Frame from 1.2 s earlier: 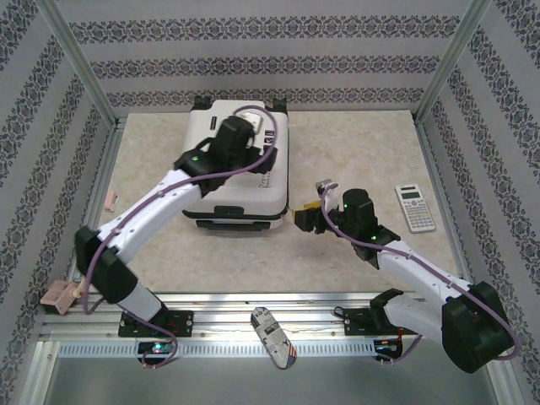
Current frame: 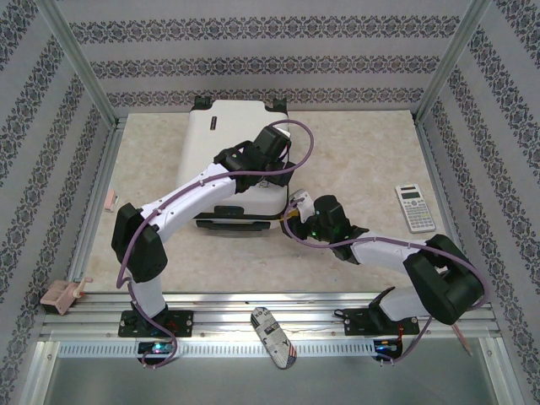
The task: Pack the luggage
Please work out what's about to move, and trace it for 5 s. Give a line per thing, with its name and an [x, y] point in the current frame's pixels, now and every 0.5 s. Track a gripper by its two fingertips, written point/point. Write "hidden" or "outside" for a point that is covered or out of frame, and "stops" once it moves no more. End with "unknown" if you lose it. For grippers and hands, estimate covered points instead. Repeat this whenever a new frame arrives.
white hard-shell suitcase: [235, 164] [236, 164] [238, 163] [240, 162] [240, 161] [241, 161] [243, 161] [244, 160] [242, 160] [244, 160] [255, 158]
robot's left gripper: [257, 155]/[284, 169] [257, 156]/[284, 169] [260, 153]/[286, 165] [261, 151]/[287, 162] [262, 151]/[287, 161] [262, 151]/[287, 161] [264, 150]/[289, 159] [265, 150]/[289, 160] [246, 155]/[275, 167] [174, 164]/[207, 163] [192, 167]/[218, 165]
robot's right gripper: [280, 220]/[286, 217] [283, 219]/[283, 219] [291, 214]/[291, 214] [295, 208]/[295, 208] [296, 207]/[297, 207] [297, 208]/[297, 208] [303, 201]/[303, 201] [305, 196]/[309, 196] [312, 174]/[326, 174] [289, 168]/[305, 168] [284, 167]/[297, 168]

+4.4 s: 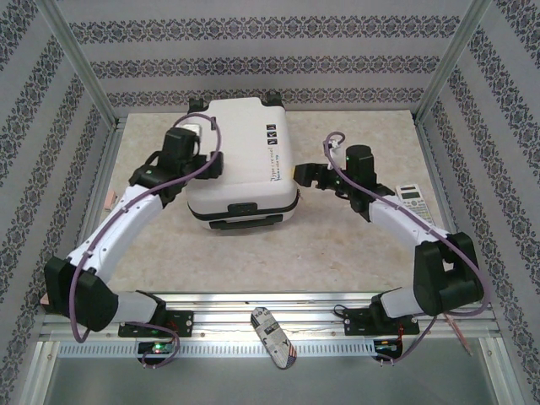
white hard-shell suitcase: [241, 160] [252, 158] [264, 157] [273, 155] stops
robot's left gripper: [184, 157]/[217, 159] [189, 168]/[215, 166] [215, 159]/[241, 160] [215, 159]/[245, 162] [172, 151]/[206, 151] [147, 180]/[178, 174] [138, 198]/[167, 189] [153, 198]/[180, 194] [157, 191]/[184, 189] stops
robot's right gripper: [293, 170]/[309, 170] [281, 168]/[295, 168] [305, 164]/[319, 167] [318, 163]/[333, 167] [357, 164]/[379, 174] [362, 172]/[386, 182] [370, 173]/[395, 185] [372, 176]/[400, 188] [365, 189]/[393, 196] [349, 184]/[377, 185] [350, 184]/[378, 185]

